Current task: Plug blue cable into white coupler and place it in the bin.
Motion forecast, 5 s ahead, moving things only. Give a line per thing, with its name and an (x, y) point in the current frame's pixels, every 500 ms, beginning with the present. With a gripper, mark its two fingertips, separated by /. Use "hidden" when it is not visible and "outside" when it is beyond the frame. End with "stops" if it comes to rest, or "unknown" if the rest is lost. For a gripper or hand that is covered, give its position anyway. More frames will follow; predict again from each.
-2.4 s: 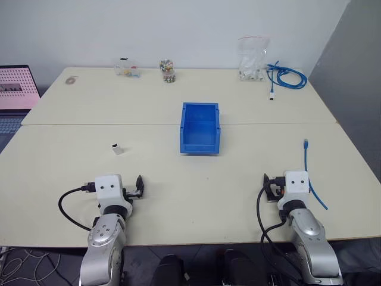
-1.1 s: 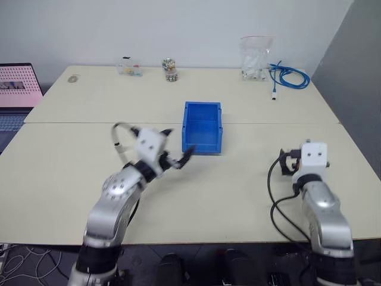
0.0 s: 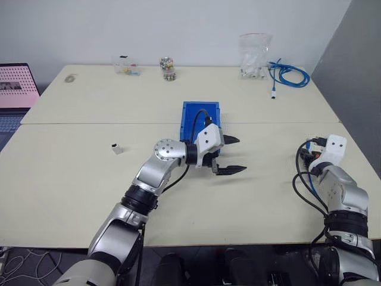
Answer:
short blue ethernet cable: (309, 175) (301, 170) (245, 176) (206, 188) (204, 192) (204, 192) (204, 192) (204, 187) (236, 165) (247, 160) (248, 159)
left gripper: (240, 141)/(247, 167) (224, 142)/(232, 170) (163, 178)/(184, 196) (128, 212)/(158, 222) (142, 189)/(160, 207) (164, 179)/(165, 201) (168, 185)/(166, 199) (170, 188)/(170, 194) (208, 184)/(208, 187) (219, 187)/(219, 189) (220, 187)/(220, 189)
right gripper: (301, 150)/(321, 151) (289, 146)/(295, 145) (224, 167)/(225, 166) (182, 191)/(183, 182) (206, 194)/(214, 177) (224, 194)/(237, 177) (226, 194)/(241, 178) (224, 192)/(240, 178) (219, 186)/(224, 179) (217, 180)/(219, 178) (216, 180)/(217, 178)

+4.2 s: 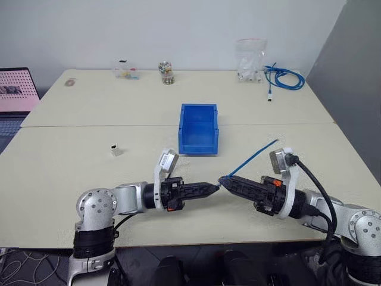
short blue ethernet cable: (247, 160) (248, 160) (248, 159) (242, 153) (229, 142) (230, 141) (238, 144) (245, 147) (238, 142) (229, 136) (226, 140)
white coupler: (117, 149) (117, 149) (117, 149) (117, 149) (117, 149) (118, 149) (120, 147) (122, 145) (159, 164) (206, 187) (206, 191)
left gripper: (219, 187)/(219, 188) (220, 187)/(220, 189) (220, 187)/(220, 189) (196, 190)/(204, 194) (119, 168)/(146, 166) (111, 155)/(134, 153) (114, 151)/(131, 149) (118, 146)/(127, 144) (157, 163)/(163, 167) (207, 184)/(211, 194) (206, 188)/(211, 198)
right gripper: (218, 181)/(220, 178) (217, 180)/(218, 178) (216, 179)/(217, 178) (213, 172)/(214, 171) (201, 163)/(203, 161) (203, 161)/(204, 160) (209, 164)/(210, 162) (215, 166)/(217, 164) (210, 173)/(212, 170) (204, 182)/(205, 176) (202, 184)/(203, 179)

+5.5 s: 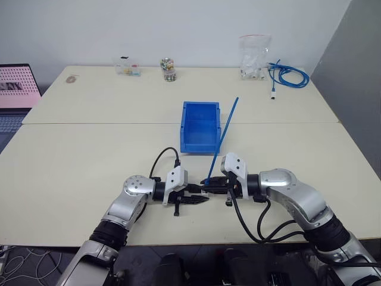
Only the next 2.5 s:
short blue ethernet cable: (221, 144) (220, 145) (212, 147) (220, 135) (234, 84) (224, 95)
white coupler: (204, 192) (204, 192) (204, 194) (203, 184) (198, 134) (198, 136)
left gripper: (205, 189)/(210, 199) (205, 189)/(209, 199) (205, 190)/(209, 200) (199, 184)/(206, 196) (174, 152)/(192, 169) (156, 150)/(182, 157)
right gripper: (201, 188)/(200, 182) (201, 189)/(200, 183) (201, 192)/(200, 187) (201, 179)/(200, 174) (200, 121)/(201, 118) (201, 118)/(202, 116)

